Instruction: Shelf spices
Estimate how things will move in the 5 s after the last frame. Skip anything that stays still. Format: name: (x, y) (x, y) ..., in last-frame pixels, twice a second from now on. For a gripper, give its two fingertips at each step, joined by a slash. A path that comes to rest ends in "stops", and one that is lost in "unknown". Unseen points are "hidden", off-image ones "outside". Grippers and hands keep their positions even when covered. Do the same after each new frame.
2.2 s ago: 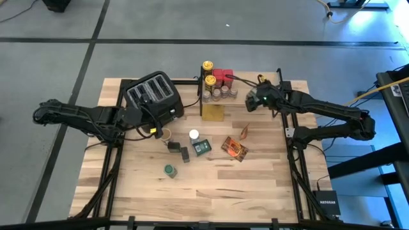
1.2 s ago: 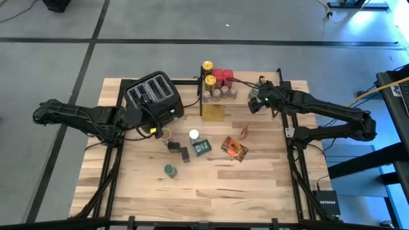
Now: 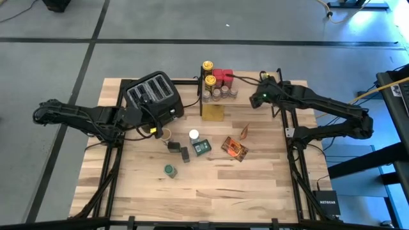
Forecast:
green-capped spice bottle: (261, 87) (262, 84) (262, 82) (261, 82) (254, 88) (230, 117) (212, 135) (207, 139) stops
robot's left gripper: (168, 106)/(173, 116) (168, 106)/(173, 116) (168, 106)/(173, 116) (168, 106)/(173, 116) (170, 107)/(175, 117) (188, 116)/(190, 128) (195, 130)/(194, 142) (199, 133)/(197, 145) (200, 134)/(198, 147) stops
robot's right gripper: (256, 94)/(270, 88) (254, 90)/(268, 85) (256, 90)/(269, 86) (259, 90)/(267, 88) (254, 96)/(261, 91) (233, 124)/(236, 115) (215, 144)/(216, 134) (211, 146)/(212, 136) (210, 148)/(211, 137) (210, 148)/(210, 138) (217, 150)/(217, 139)

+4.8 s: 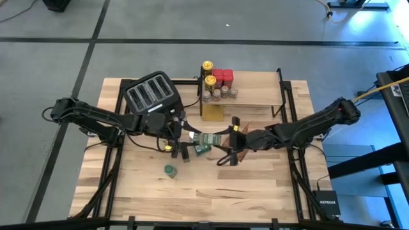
green-capped spice bottle: (207, 139) (206, 141) (204, 144) (201, 147) (198, 164) (194, 167) (192, 166) (193, 165) hidden hidden hidden
robot's left gripper: (200, 135)/(198, 145) (199, 137)/(197, 147) (200, 135)/(198, 144) (197, 134)/(196, 144) (199, 158)/(196, 167) (194, 162)/(191, 171) (195, 161)/(192, 170) (196, 162)/(193, 171) (198, 163)/(195, 172) (200, 161)/(197, 170) (199, 159)/(196, 168)
robot's right gripper: (215, 146)/(215, 136) (214, 150)/(215, 139) (211, 147)/(212, 136) (219, 152)/(221, 136) (225, 154)/(227, 139) stops

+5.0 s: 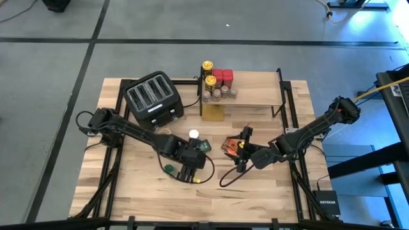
robot's left gripper: (199, 159)/(196, 168) (191, 163)/(189, 173) (189, 158)/(188, 167) (192, 154)/(191, 164) (192, 153)/(192, 162) (192, 152)/(191, 162) (187, 153)/(187, 162) (183, 153)/(183, 163) (176, 151)/(177, 161) stops
robot's right gripper: (225, 153)/(228, 138) (215, 154)/(218, 139) (204, 155)/(206, 141) (200, 157)/(202, 144) (200, 160)/(202, 147) (201, 165)/(201, 151) (209, 164)/(210, 149) (203, 164)/(203, 149) (193, 169)/(192, 155) (194, 169)/(193, 155) (194, 165)/(194, 156)

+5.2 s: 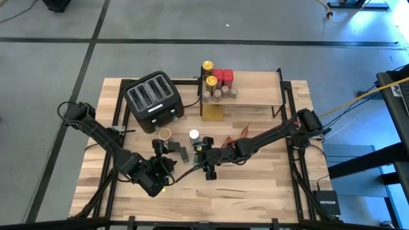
green-capped spice bottle: (198, 160) (220, 136) (249, 104) (267, 81) (274, 74) stops
robot's right gripper: (195, 165)/(195, 155) (215, 141)/(216, 131) (247, 103)/(253, 94) (261, 77)/(269, 72) (267, 71)/(275, 68) (271, 68)/(280, 66) (271, 67)/(281, 65) (271, 68)/(281, 66) (272, 63)/(284, 61) (261, 63)/(272, 58) (232, 94)/(239, 83)

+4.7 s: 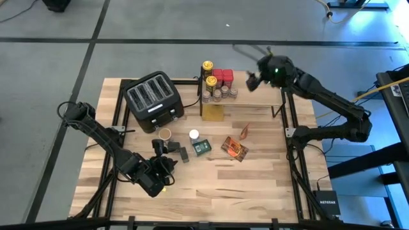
green-capped spice bottle: hidden hidden hidden (166, 167) (168, 165) (170, 163) (171, 160) (173, 157) (174, 164) (175, 169) (173, 170)
robot's left gripper: (177, 150)/(178, 160) (177, 150)/(178, 160) (175, 155)/(176, 165) (167, 160)/(167, 171) (163, 164)/(163, 175) (164, 162)/(164, 172) (164, 154)/(165, 164) (171, 156)/(171, 165) (171, 164)/(171, 174) (166, 174)/(165, 183) (164, 172)/(163, 181)
robot's right gripper: (248, 71)/(258, 64) (225, 113)/(229, 100) (209, 149)/(209, 135) (206, 156)/(206, 143) (206, 155)/(206, 142) (206, 156)/(205, 143) (206, 156)/(205, 143) (206, 156)/(205, 143) (201, 166)/(201, 153) (189, 177)/(187, 164) (180, 175)/(176, 163)

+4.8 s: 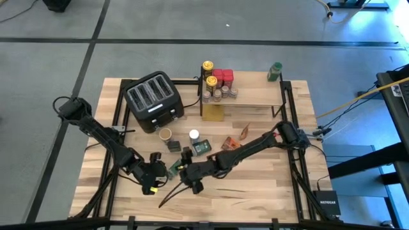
green-capped spice bottle: (174, 169) (172, 172) (173, 174) (176, 176) (179, 178) (183, 176) (186, 174) (186, 173) (187, 172) (188, 171) (188, 169)
robot's left gripper: (166, 173)/(165, 183) (160, 172)/(159, 181) (160, 172)/(159, 181) (160, 172)/(159, 181) (160, 176)/(159, 186) (164, 171)/(163, 181) (171, 167)/(170, 177) (176, 169)/(174, 179) (179, 167)/(177, 178) (183, 164)/(181, 175) (185, 161)/(183, 172)
robot's right gripper: (181, 179)/(177, 166) (178, 171)/(174, 159) (181, 175)/(176, 164) (180, 174)/(177, 166) (186, 181)/(183, 173) (193, 185)/(190, 177) (190, 180)/(188, 171) (189, 178)/(188, 169) (188, 177)/(188, 168) stops

